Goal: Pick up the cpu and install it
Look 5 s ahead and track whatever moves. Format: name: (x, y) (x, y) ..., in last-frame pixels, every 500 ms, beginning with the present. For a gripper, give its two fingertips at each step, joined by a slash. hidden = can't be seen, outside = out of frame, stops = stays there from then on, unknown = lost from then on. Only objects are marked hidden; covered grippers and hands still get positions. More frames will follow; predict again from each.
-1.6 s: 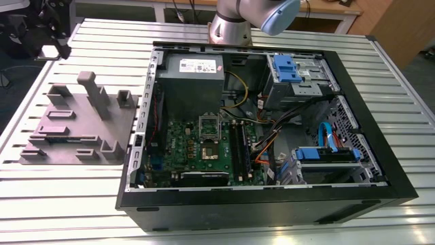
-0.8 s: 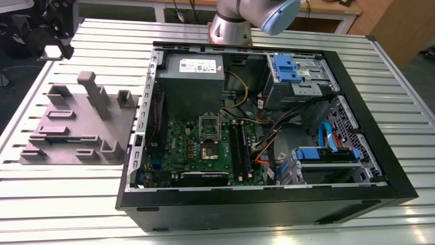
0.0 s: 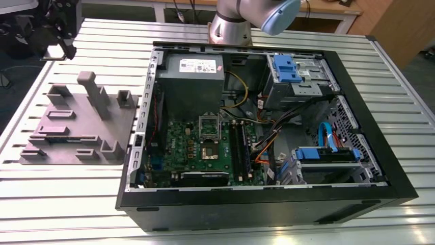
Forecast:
silver square CPU chip: (55, 52) (60, 53) (64, 53) (71, 53) (79, 54) (90, 54) (103, 55) (116, 56) (130, 57) (144, 58) (160, 59)
gripper: (73, 62)/(49, 62) (77, 62)/(52, 62) (82, 62)/(58, 62) (88, 62)/(64, 62) (95, 62)/(72, 62) (104, 63)/(81, 62) (118, 63)/(95, 63) (132, 63)/(109, 63) (146, 64)/(123, 64) (160, 65)/(137, 65) (173, 66)/(151, 65)

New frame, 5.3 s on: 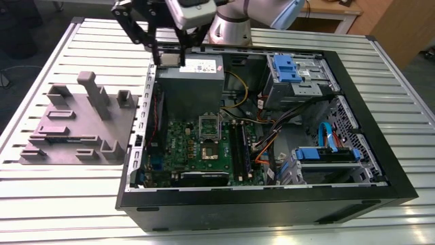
silver square CPU chip: (170, 60) (182, 61) (192, 63) (195, 67) (199, 70) (207, 73) (212, 75) stops
gripper: (181, 66)/(159, 66) (194, 67)/(173, 67) (206, 68)/(185, 68) (208, 72)/(187, 72) (211, 76)/(189, 76) (223, 78)/(201, 77) (224, 81)/(203, 80) stops

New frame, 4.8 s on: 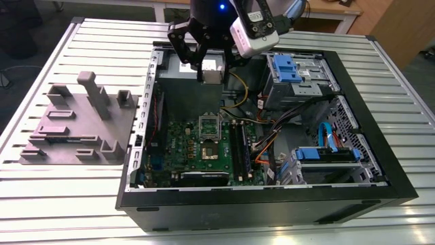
silver square CPU chip: (212, 77) (212, 77) (212, 78) (212, 79) (212, 79) (212, 80) (212, 81) (212, 82) (212, 82) (212, 84) (211, 87)
gripper: (224, 82)/(203, 82) (224, 83)/(203, 82) (224, 83)/(203, 83) (224, 84)/(203, 83) (224, 84)/(203, 84) (224, 85)/(203, 85) (224, 86)/(203, 86) (224, 86)/(203, 86) (224, 86)/(203, 86) (224, 87)/(203, 86) (224, 93)/(203, 92)

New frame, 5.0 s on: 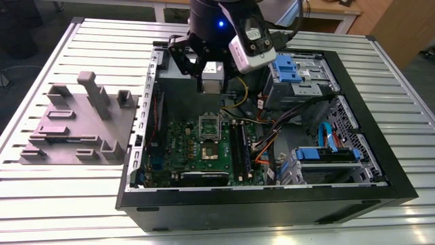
silver square CPU chip: (211, 87) (211, 91) (211, 96) (211, 101) (212, 105) (213, 109) (214, 111) (215, 113) (217, 116) (217, 119) (217, 124)
gripper: (224, 93)/(203, 92) (223, 97)/(203, 97) (223, 100)/(202, 101) (223, 106)/(203, 106) (223, 110)/(203, 110) (224, 112)/(205, 112) (225, 113)/(205, 114) (225, 117)/(205, 117) (227, 120)/(208, 120) (230, 123)/(211, 123) (230, 128)/(211, 128)

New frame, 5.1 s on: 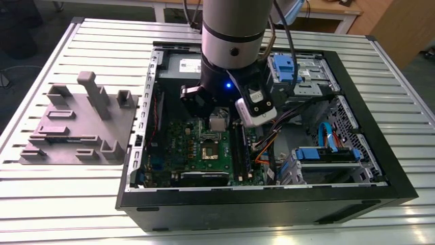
silver square CPU chip: (217, 125) (217, 128) (217, 130) (216, 133) (216, 136) (215, 138) (215, 139) (214, 140) (213, 142) (212, 145) (212, 146)
gripper: (230, 129)/(211, 129) (230, 131)/(211, 131) (229, 134)/(211, 134) (229, 137)/(210, 137) (228, 139)/(210, 139) (227, 142)/(210, 142) (227, 143)/(209, 144) (225, 144)/(208, 144) (224, 146)/(207, 146) (224, 148)/(207, 149) (224, 150)/(207, 150)

